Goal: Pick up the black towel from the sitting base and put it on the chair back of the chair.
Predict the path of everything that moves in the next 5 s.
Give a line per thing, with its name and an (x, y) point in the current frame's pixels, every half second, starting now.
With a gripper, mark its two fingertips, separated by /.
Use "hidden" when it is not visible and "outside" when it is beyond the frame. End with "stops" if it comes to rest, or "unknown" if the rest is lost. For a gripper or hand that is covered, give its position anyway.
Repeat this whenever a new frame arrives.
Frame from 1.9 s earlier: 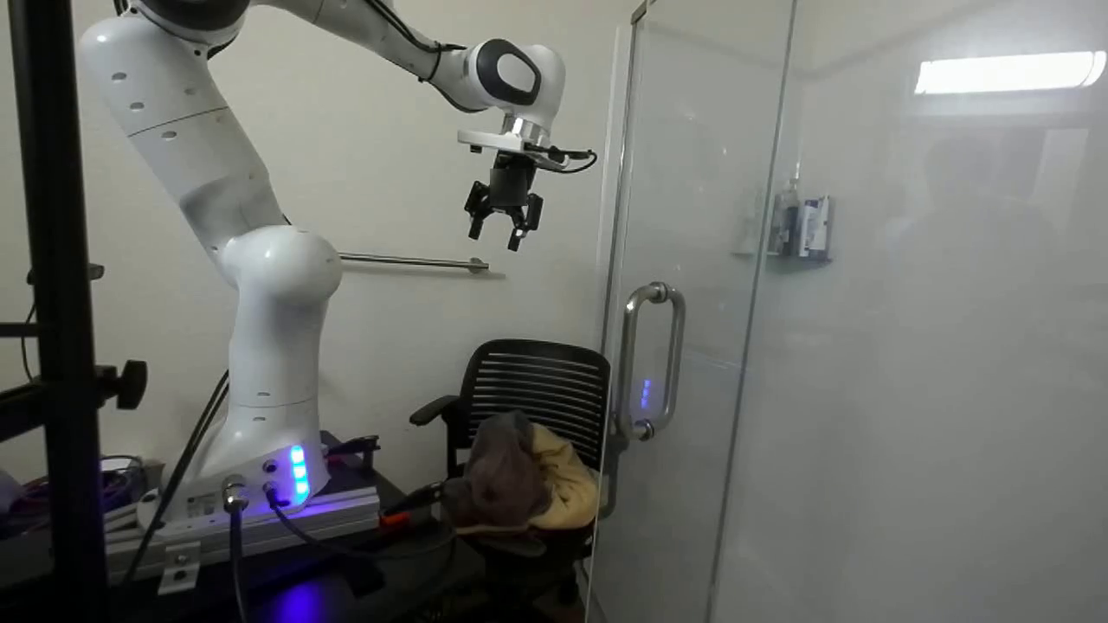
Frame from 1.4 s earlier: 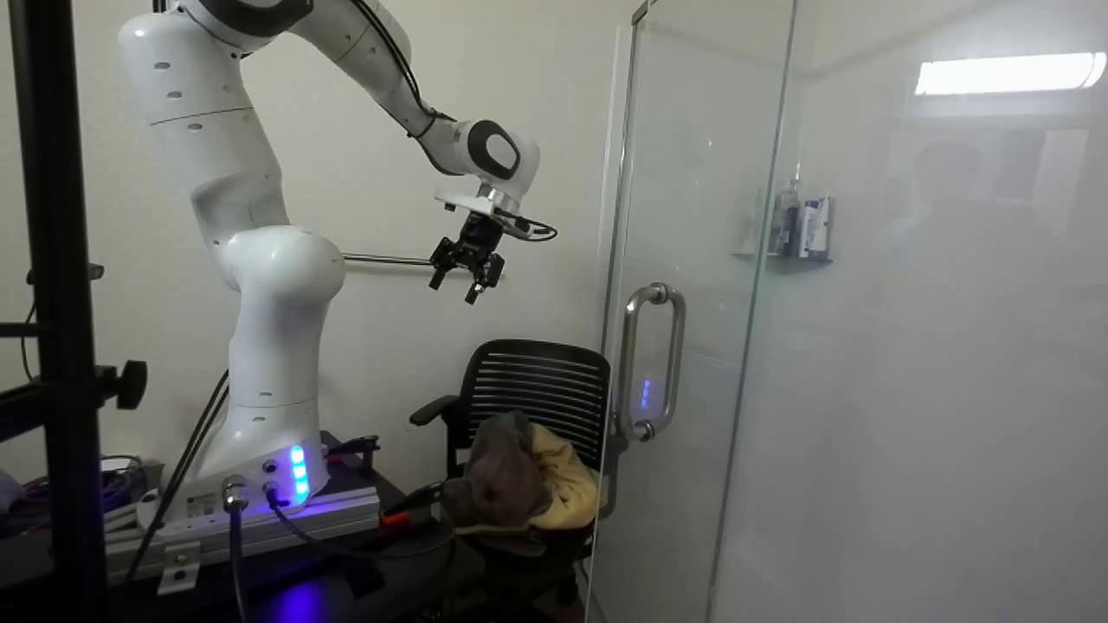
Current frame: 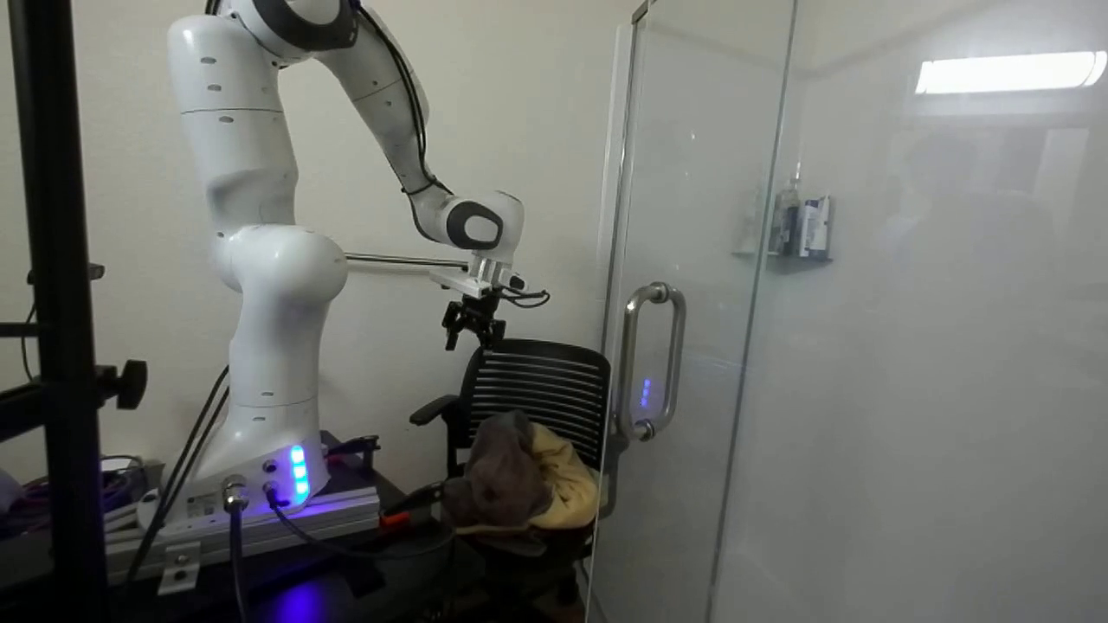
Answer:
gripper: (481, 364)/(452, 350) (517, 388)/(480, 380) (569, 386)/(530, 383) (555, 380)/(520, 377) (516, 377)/(488, 373) (508, 381)/(481, 374) (480, 391)/(452, 381) (437, 416)/(409, 403) (443, 436)/(412, 432) (512, 436)/(483, 441) (525, 434)/(495, 437)

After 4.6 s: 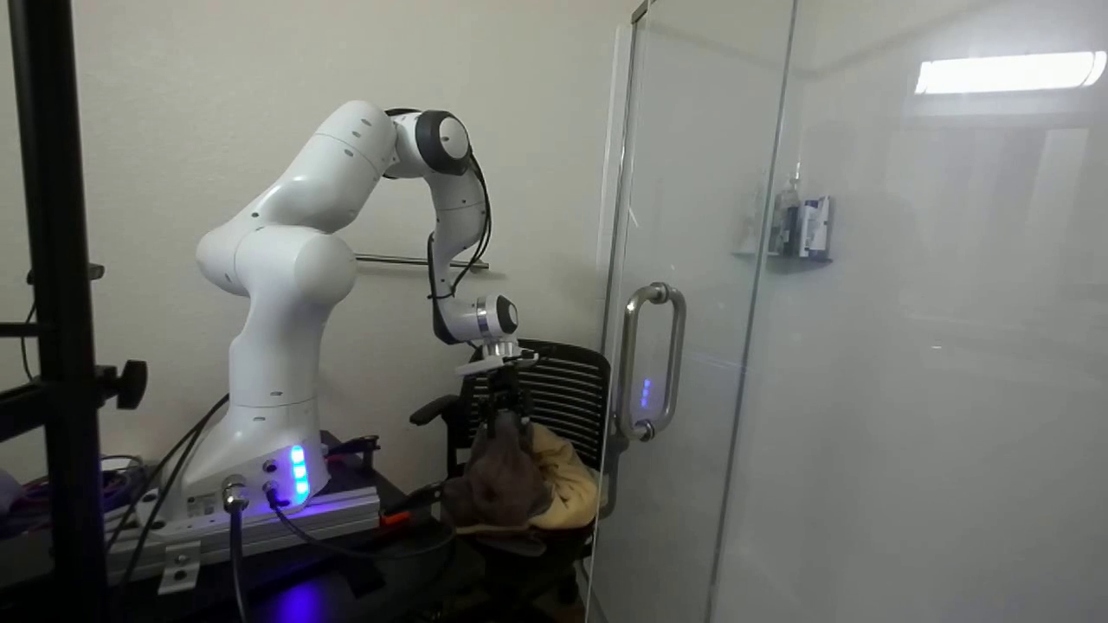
dark towel: (499, 478) (499, 478) (499, 478) (499, 478) (499, 478) (499, 478) (499, 478) (500, 478) (506, 475) (528, 455) (577, 382)
gripper: (521, 434)/(491, 437) (529, 437)/(498, 439) (558, 448)/(526, 454) (548, 443)/(517, 447) (536, 430)/(504, 433) (529, 437)/(496, 439) (541, 469)/(514, 471) (541, 465)/(531, 466) (545, 453)/(543, 453) (575, 384)/(573, 385) (588, 300)/(586, 302)

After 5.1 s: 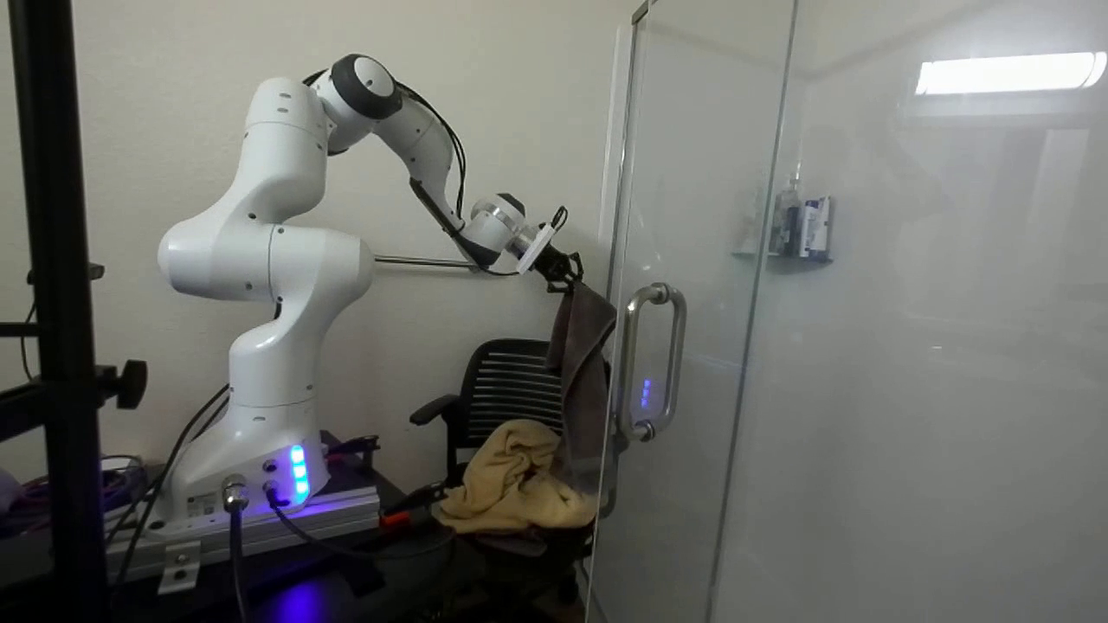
dark towel: (583, 372) (585, 307) (586, 289) (587, 273) (589, 258) (589, 266) (589, 273) (590, 267) (592, 260) (592, 300) (591, 343)
gripper: (588, 292)/(586, 293) (593, 226)/(592, 228) (596, 191)/(596, 193) (595, 180)/(594, 182) (583, 181)/(583, 183) (585, 180)/(586, 181) (583, 197)/(584, 199) (590, 189)/(591, 190) (588, 183)/(589, 185) (583, 228)/(584, 230) (599, 290)/(599, 292)

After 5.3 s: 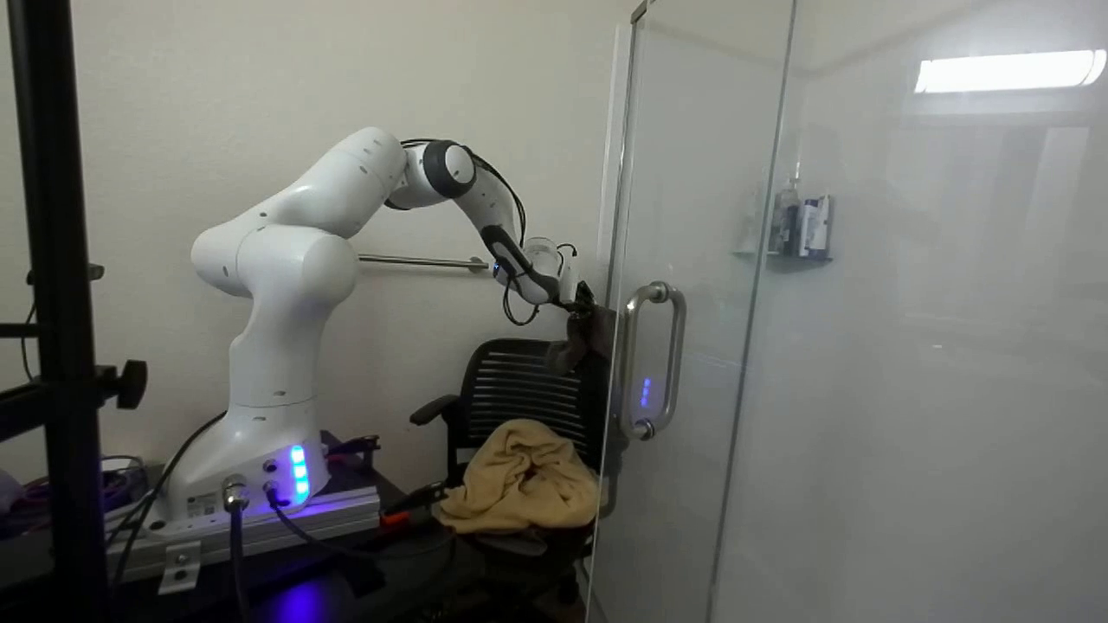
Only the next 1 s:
gripper: (597, 311)/(597, 312) (578, 350)/(577, 352) (569, 329)/(568, 330)

